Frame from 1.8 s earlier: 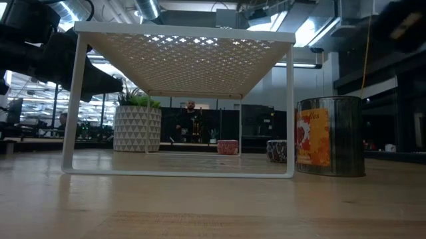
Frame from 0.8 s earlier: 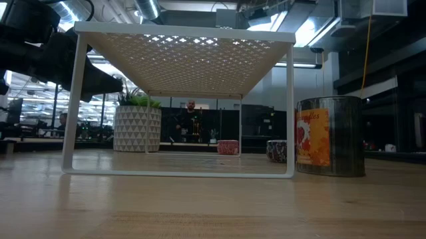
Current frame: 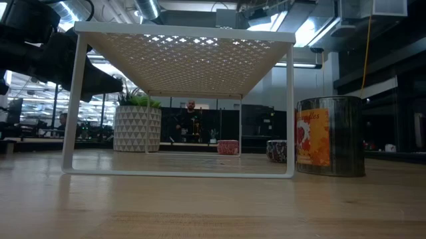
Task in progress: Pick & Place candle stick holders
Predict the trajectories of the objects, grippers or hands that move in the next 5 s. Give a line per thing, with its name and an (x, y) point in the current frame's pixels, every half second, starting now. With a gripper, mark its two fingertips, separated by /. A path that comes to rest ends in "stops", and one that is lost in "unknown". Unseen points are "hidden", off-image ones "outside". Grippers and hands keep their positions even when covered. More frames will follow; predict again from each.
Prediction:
ribbed glass candlestick holder: hidden hidden hidden hidden hidden (403, 35) (320, 9) (263, 12) (256, 15) (249, 16) (245, 15)

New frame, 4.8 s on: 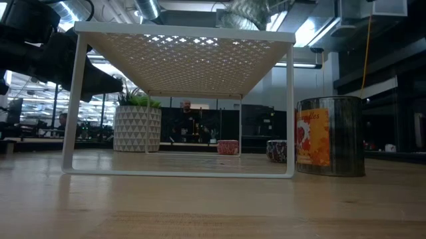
ribbed glass candlestick holder: (245, 15) (244, 15) (243, 15) (245, 15) (249, 15) (247, 15) (246, 15) (245, 16) (234, 18) stops
right gripper: outside outside outside outside (262, 5)/(258, 1) (262, 5)/(257, 2) outside (254, 9)/(253, 15) (242, 7)/(245, 13) outside outside

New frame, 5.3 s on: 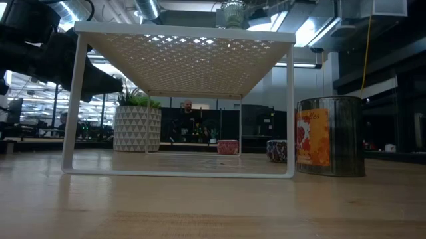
right gripper: outside outside outside (387, 54)/(383, 47) (364, 64)/(361, 59) (344, 77)/(342, 72) (335, 87)/(334, 82) (339, 89)/(337, 84) (335, 88)/(333, 83) (334, 87)/(333, 82) (327, 88)/(326, 84)

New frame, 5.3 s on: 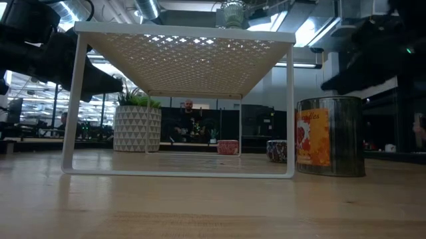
right gripper: (322, 89)/(322, 85) (329, 80)/(326, 76) (329, 103)/(325, 100) (329, 121)/(323, 119) (325, 119)/(320, 118) (324, 121)/(318, 120) (326, 129)/(320, 128) (331, 127)/(325, 126) (337, 123)/(330, 122) (340, 121)/(332, 120) (336, 113)/(329, 111)

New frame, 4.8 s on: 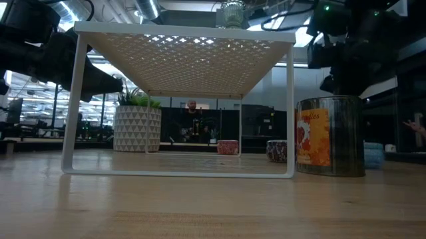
blue speckled bowl: (361, 155) (375, 156) (397, 157) stops
right gripper: (343, 120)/(335, 119) (326, 102)/(321, 98) (323, 98)/(317, 94) (284, 71)/(280, 68) (260, 80)/(255, 76) (256, 78)/(251, 75) (256, 78)/(250, 74) (254, 72)/(248, 69) (249, 67)/(243, 63) (242, 62)/(237, 59) (243, 56)/(237, 53)

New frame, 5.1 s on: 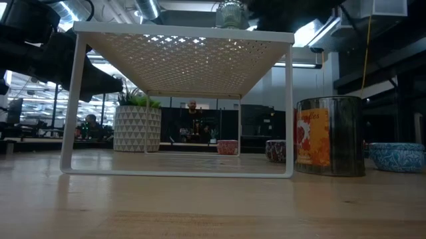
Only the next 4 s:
ribbed glass candlestick holder: (230, 18) (230, 18) (230, 18) (223, 18) (216, 18) (212, 18) (208, 17) (201, 17) (185, 17)
right gripper: (244, 54)/(238, 52) (246, 53)/(240, 50) (230, 52)/(224, 49) (222, 50)/(217, 47) (214, 47)/(210, 45) (211, 45)/(207, 42) (208, 42)/(205, 39) (201, 39)/(198, 36) (182, 38)/(180, 34)

